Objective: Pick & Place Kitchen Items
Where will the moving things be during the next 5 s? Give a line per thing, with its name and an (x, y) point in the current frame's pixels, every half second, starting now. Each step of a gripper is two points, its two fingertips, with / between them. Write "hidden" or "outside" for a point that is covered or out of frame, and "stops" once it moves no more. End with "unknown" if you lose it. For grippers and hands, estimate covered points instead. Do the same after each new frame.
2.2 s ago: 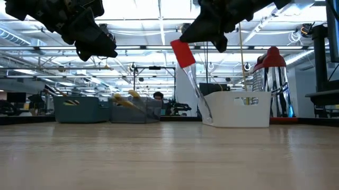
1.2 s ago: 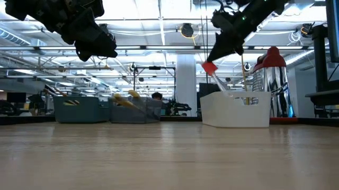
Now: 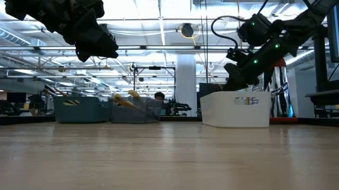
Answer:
robot's left gripper: (118, 55)/(117, 48) (118, 55)/(117, 48) (118, 55)/(117, 48) (118, 54)/(116, 48) (109, 36)/(109, 32) (98, 21)/(98, 21) (84, 22)/(84, 22) (70, 20)/(70, 20) (73, 27)/(73, 26) (82, 41)/(82, 41) (82, 45)/(82, 44)
robot's right gripper: (224, 90)/(224, 90) (228, 96)/(228, 96) (227, 97)/(230, 97) (217, 84)/(220, 85) (215, 59)/(215, 59) (227, 45)/(227, 45) (236, 33)/(236, 33) (246, 30)/(246, 30) (256, 32)/(256, 32) (261, 38)/(261, 38) (262, 49)/(262, 49)

